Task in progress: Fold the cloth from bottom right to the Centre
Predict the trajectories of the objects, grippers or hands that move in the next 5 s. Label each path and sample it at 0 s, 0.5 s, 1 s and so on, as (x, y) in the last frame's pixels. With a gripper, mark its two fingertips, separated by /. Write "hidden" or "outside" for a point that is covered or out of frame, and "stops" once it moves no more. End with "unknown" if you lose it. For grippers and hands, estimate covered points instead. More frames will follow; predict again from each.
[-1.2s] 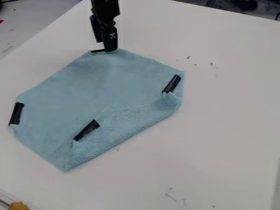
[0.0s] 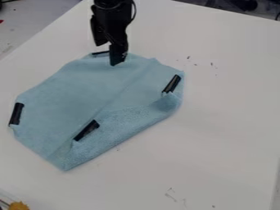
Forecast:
black robot gripper: (99, 45)/(114, 65) (81, 87)/(106, 102) (71, 106)/(99, 119) (69, 117)/(96, 127) (73, 122)/(96, 129) (77, 124)/(93, 130) (77, 123)/(91, 129) (76, 123)/(92, 129) (75, 126)/(104, 135) (75, 121)/(105, 132) (79, 125)/(107, 134)

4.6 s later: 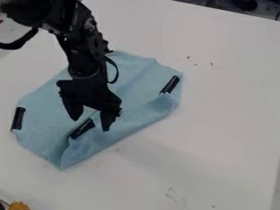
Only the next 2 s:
black robot gripper: (75, 121)/(105, 131) (80, 126)/(108, 135) (82, 129)/(108, 137) (84, 131)/(98, 134) (88, 124)/(95, 126)

